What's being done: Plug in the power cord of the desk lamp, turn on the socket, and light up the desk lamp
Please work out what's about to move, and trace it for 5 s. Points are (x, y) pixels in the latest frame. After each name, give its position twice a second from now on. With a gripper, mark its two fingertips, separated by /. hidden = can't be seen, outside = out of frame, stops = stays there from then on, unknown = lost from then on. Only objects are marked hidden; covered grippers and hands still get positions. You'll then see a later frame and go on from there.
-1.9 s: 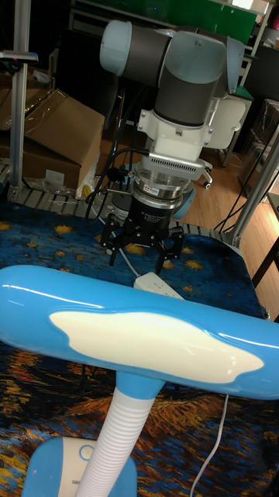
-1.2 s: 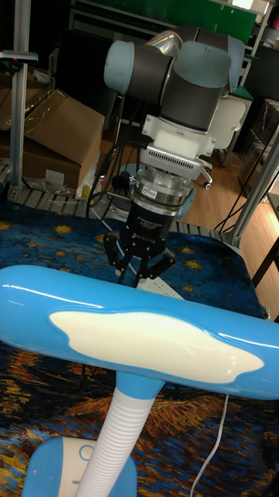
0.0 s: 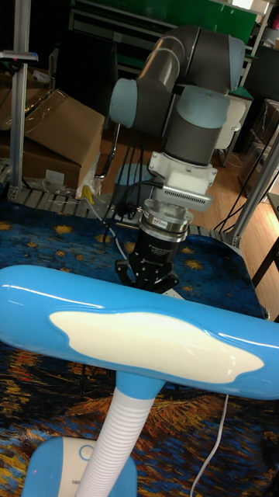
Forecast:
black two-finger gripper: (138, 313)/(142, 314) (132, 312)/(136, 313) (129, 309)/(133, 310) (125, 301)/(129, 302) (122, 293)/(126, 295) (123, 305)/(127, 307) (123, 318)/(127, 319) (119, 320)/(123, 322) (117, 322)/(121, 325) (119, 328)/(126, 333) (122, 334)/(131, 340)

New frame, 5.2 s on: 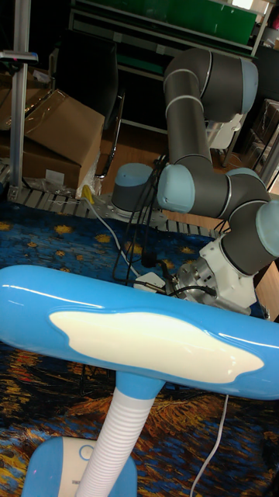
black two-finger gripper: (123, 336)/(133, 343) (119, 332)/(134, 345) (114, 329)/(135, 346) (115, 329)/(136, 348) (115, 330)/(136, 350) (115, 330)/(136, 350) (114, 329)/(135, 349) (114, 328)/(135, 348) stops

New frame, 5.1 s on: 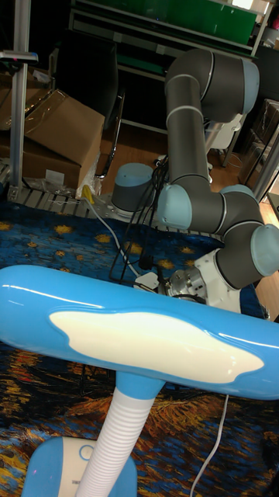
black two-finger gripper: (114, 328)/(133, 347) (115, 329)/(131, 345) (116, 331)/(128, 343) (117, 332)/(126, 341) (118, 331)/(127, 340) (119, 330)/(128, 339) (118, 328)/(128, 338) (115, 325)/(127, 337) (113, 323)/(126, 338) (111, 322)/(125, 338) (110, 322)/(124, 337)

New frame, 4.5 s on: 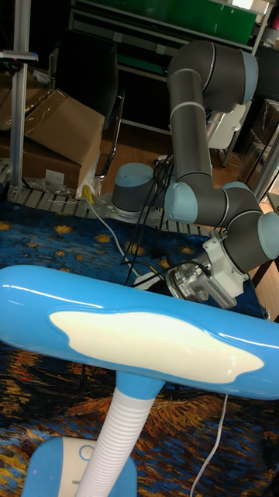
black two-finger gripper: (111, 322)/(125, 338) (110, 322)/(124, 337) (110, 322)/(122, 336) (110, 323)/(120, 335) (110, 323)/(118, 333) (110, 323)/(117, 332) (110, 320)/(117, 329) (110, 318)/(117, 327) (112, 315)/(119, 323) (120, 311)/(126, 319) (133, 309)/(139, 317)

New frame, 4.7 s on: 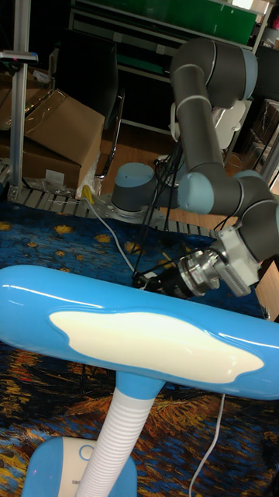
white lamp power cord with plug: (223, 398) (225, 398) (228, 398) (230, 398) (231, 398) stops
black two-finger gripper: (123, 310)/(129, 318) (140, 308)/(146, 316) (157, 306)/(163, 313) (173, 310)/(178, 317) (183, 315)/(188, 322) (184, 317)/(189, 324) (186, 320)/(191, 327) (186, 321)/(191, 328) (185, 321)/(191, 328) (185, 321)/(190, 328) (187, 319)/(192, 326)

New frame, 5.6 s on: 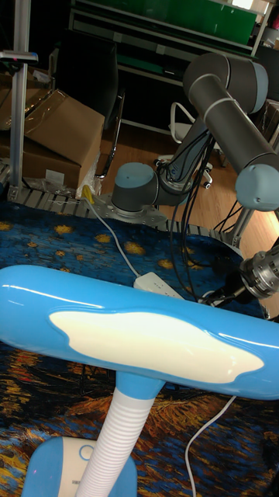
white power strip: (169, 302) (169, 302) (169, 302) (169, 302) (169, 302) (169, 302) (168, 303) (168, 304) (172, 303) (175, 302) (174, 299)
black two-finger gripper: (188, 320)/(193, 327) (188, 321)/(193, 328) (187, 322)/(192, 329) (187, 322)/(192, 329) (187, 323)/(192, 330) (187, 323)/(192, 330) (188, 325)/(193, 332) (189, 327)/(194, 334) (191, 329)/(197, 336) (194, 331)/(199, 338) (192, 321)/(197, 328)

